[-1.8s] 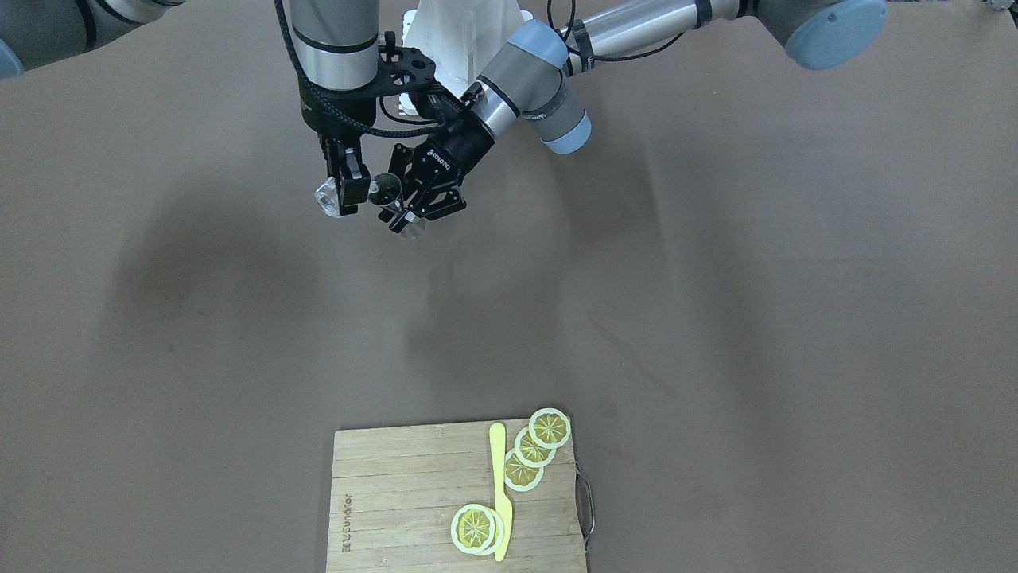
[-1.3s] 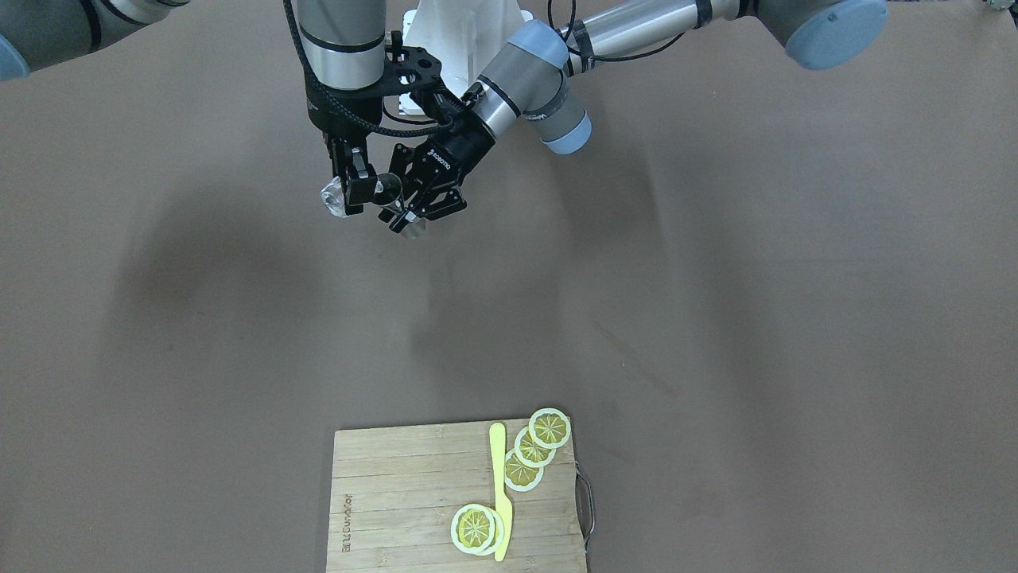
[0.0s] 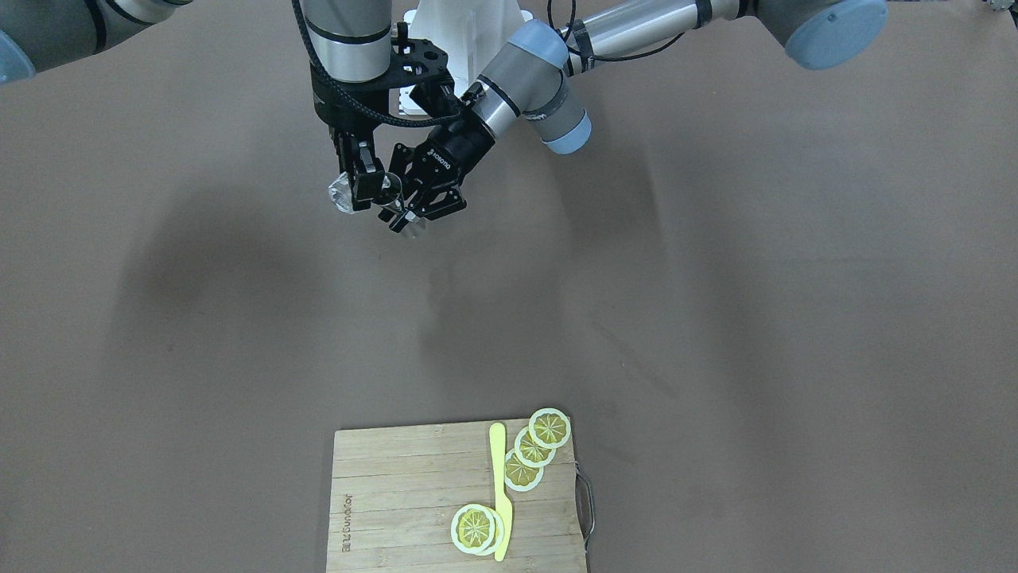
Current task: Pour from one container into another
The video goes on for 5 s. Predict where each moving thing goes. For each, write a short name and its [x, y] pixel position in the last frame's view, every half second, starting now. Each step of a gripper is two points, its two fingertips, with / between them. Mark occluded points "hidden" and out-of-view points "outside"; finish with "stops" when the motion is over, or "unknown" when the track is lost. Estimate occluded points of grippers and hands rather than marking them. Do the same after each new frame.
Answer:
clear glass measuring cup: [358, 191] [355, 190] [329, 190] [268, 196] [173, 205] [105, 226] [61, 256] [18, 286] [30, 300] [51, 307] [94, 302]
steel jigger: [398, 205] [398, 205] [398, 205] [407, 215] [426, 235] [454, 254] [488, 272] [523, 290] [551, 295] [573, 299] [583, 300]
robot's left gripper: [391, 230]/[382, 221] [391, 230]/[382, 221] [391, 230]/[383, 221] [393, 232]/[384, 223] [418, 259]/[409, 250] [440, 280]/[429, 271] [490, 309]/[478, 301] [522, 321]/[510, 313] [542, 338]/[529, 331] [576, 327]/[563, 321] [574, 325]/[561, 319]
robot's right gripper: [349, 183]/[360, 210] [348, 180]/[358, 207] [329, 182]/[336, 211] [276, 192]/[278, 224] [187, 204]/[179, 238] [98, 213]/[77, 249] [44, 239]/[14, 278] [41, 275]/[7, 314] [53, 296]/[19, 334] [77, 299]/[45, 332] [121, 292]/[90, 321]

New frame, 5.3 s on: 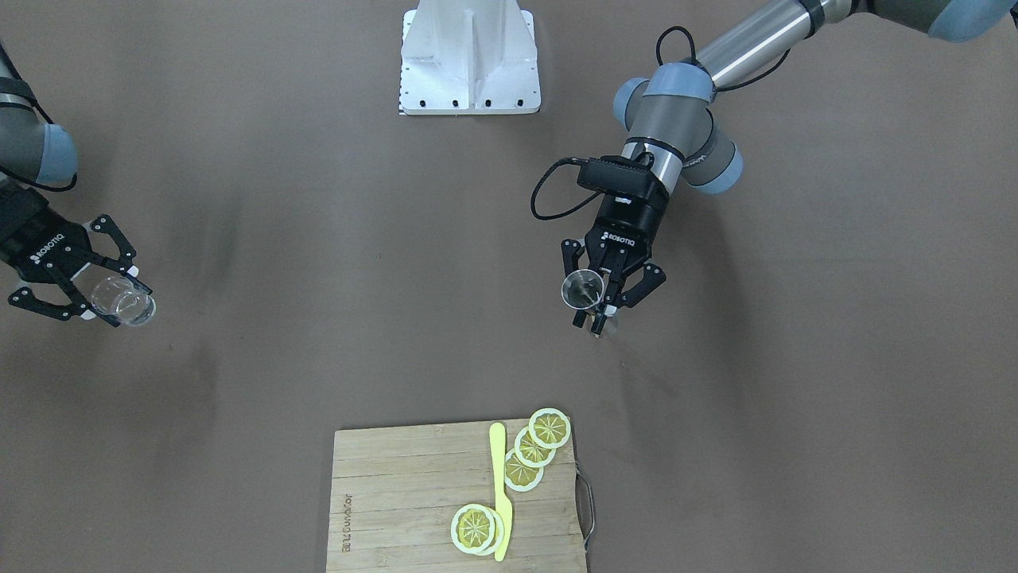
clear glass measuring cup: [122, 299] [126, 295] [131, 293] [140, 295] [147, 296] [154, 295] [161, 295] [166, 296] [168, 298] stops
steel jigger: [590, 301] [632, 313] [662, 315] [668, 295] [676, 283] [690, 286] [703, 290] [702, 294] [689, 300] [682, 304] [674, 309]
robot's left gripper: [593, 334]/[579, 328] [642, 349]/[625, 346] [677, 353]/[661, 351] [686, 329]/[669, 329] [688, 309]/[671, 311] [709, 306]/[694, 308] [723, 315]/[710, 319] [712, 318]/[700, 322] [701, 324]/[689, 328] [692, 329]/[680, 333] [689, 331]/[677, 336]
robot's right gripper: [147, 295]/[118, 323] [153, 291]/[128, 318] [150, 289]/[127, 314] [154, 290]/[131, 315] [169, 294]/[148, 320] [181, 296]/[162, 322] [179, 290]/[161, 316] [183, 290]/[166, 316] [184, 291]/[168, 317] [185, 284]/[160, 323] [183, 278]/[151, 326]

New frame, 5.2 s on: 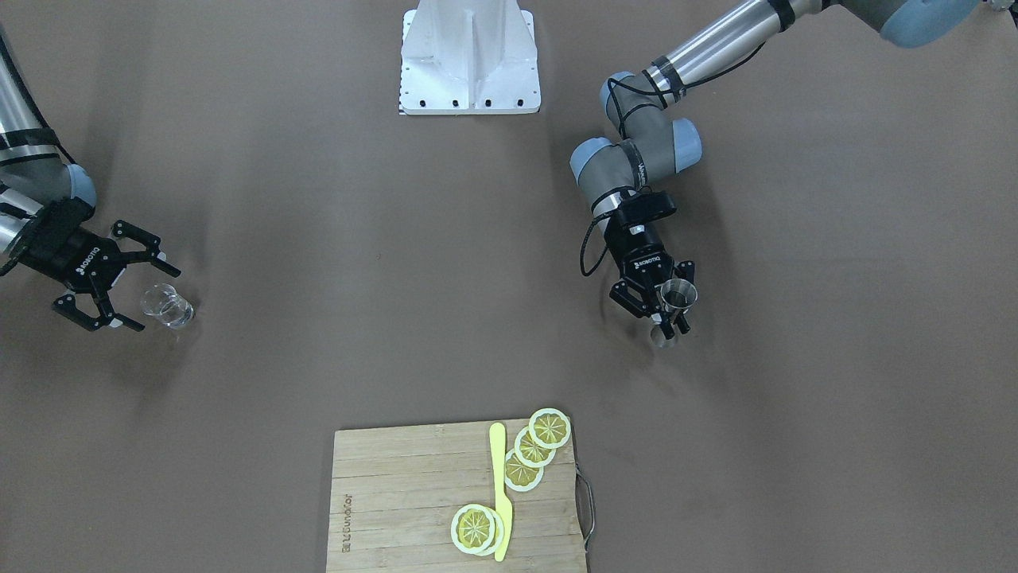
robot's left gripper: [687, 333]/[674, 337] [679, 336]/[666, 340] [677, 337]/[665, 342] [677, 338]/[665, 342] [678, 338]/[665, 343] [678, 338]/[666, 343] [679, 337]/[663, 342] [682, 334]/[658, 342] [685, 328]/[649, 341] [687, 317]/[634, 336] [671, 307]/[617, 323]
robot's right gripper: [177, 278]/[144, 327] [138, 264]/[93, 317] [101, 261]/[43, 313] [57, 282]/outside outside outside outside outside outside stops

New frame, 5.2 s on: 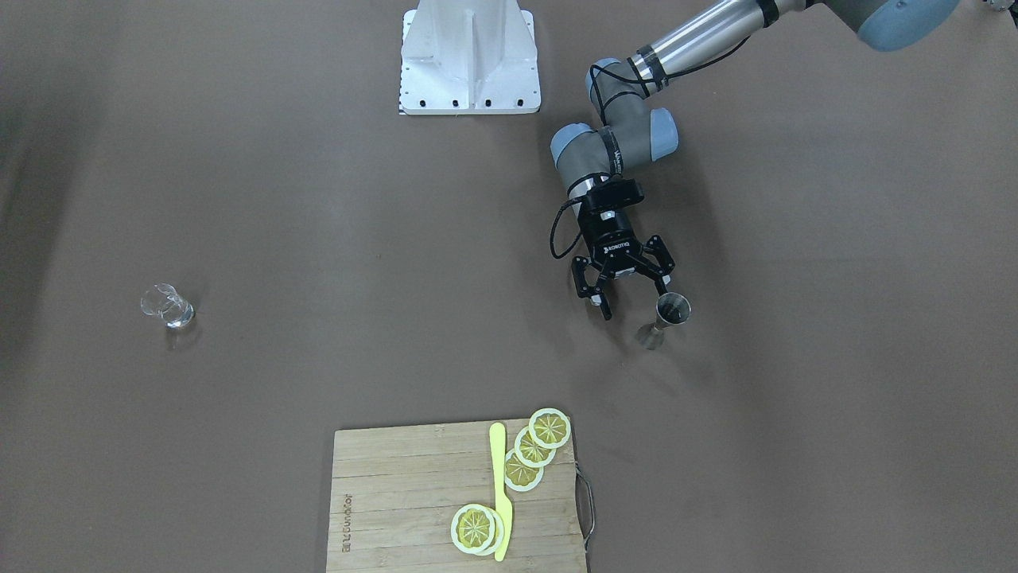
robot's left gripper: [666, 304]/[613, 319] [670, 298]/[617, 313] [676, 274]/[622, 286] [668, 247]/[613, 255] [677, 222]/[619, 231] [672, 198]/[607, 207] [647, 210]/[576, 218] [675, 266]/[591, 268] [768, 342]/[676, 328] [869, 365]/[783, 348] [958, 336]/[883, 330]

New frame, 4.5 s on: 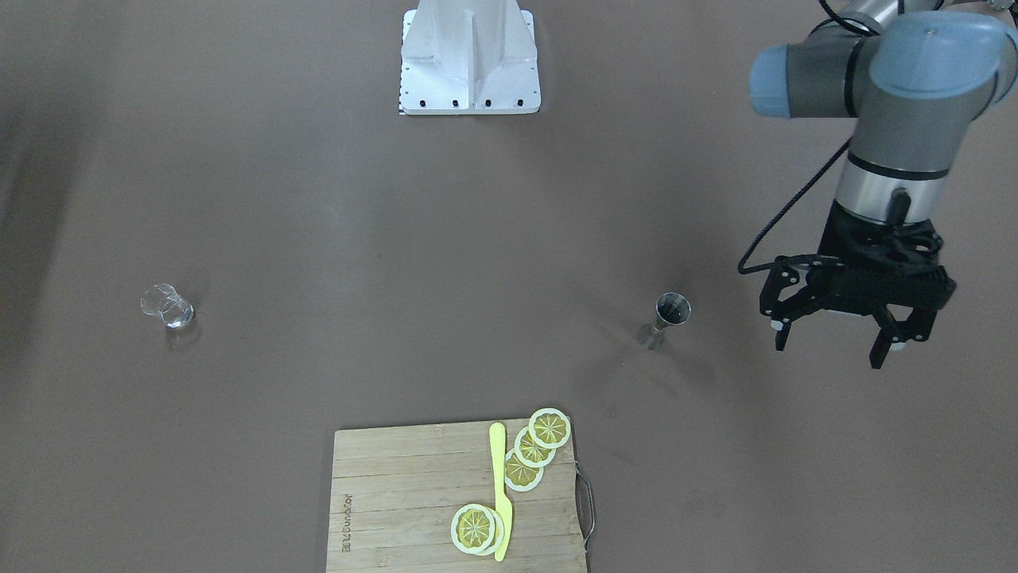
robot's left gripper: [866, 366]/[779, 348] [956, 337]/[881, 330] [1005, 284]/[942, 292] outside/[1001, 238] outside/[1006, 214] outside/[1006, 210] outside/[1001, 195] outside/[996, 184] stops

